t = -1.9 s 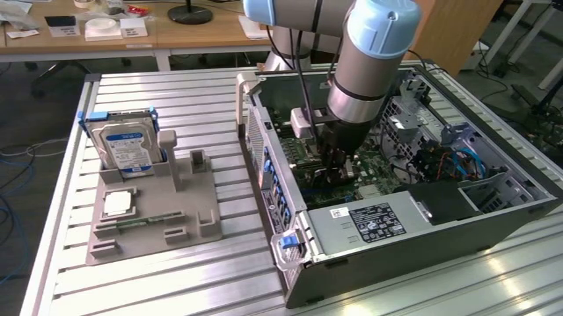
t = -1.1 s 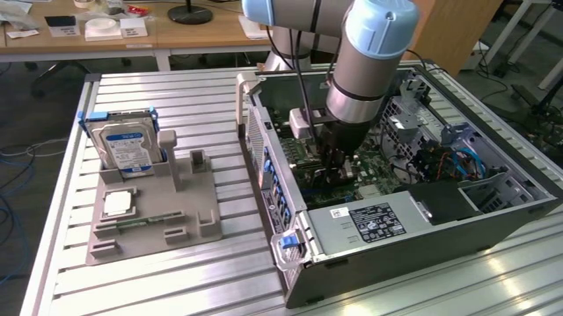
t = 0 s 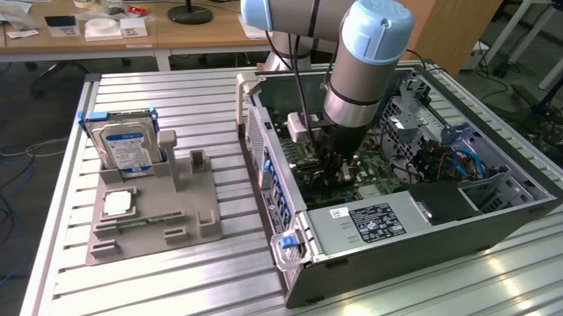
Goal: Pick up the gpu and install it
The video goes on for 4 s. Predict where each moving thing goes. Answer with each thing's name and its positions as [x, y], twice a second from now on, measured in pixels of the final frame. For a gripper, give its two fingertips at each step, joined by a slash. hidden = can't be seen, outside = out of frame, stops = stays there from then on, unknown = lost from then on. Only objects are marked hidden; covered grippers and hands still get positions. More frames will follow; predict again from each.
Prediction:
gripper: [319, 181]/[322, 189] [319, 181]/[322, 189] [320, 178]/[324, 188] [322, 171]/[326, 182] [325, 164]/[329, 174] [325, 161]/[330, 171] [327, 165]/[328, 167] stops

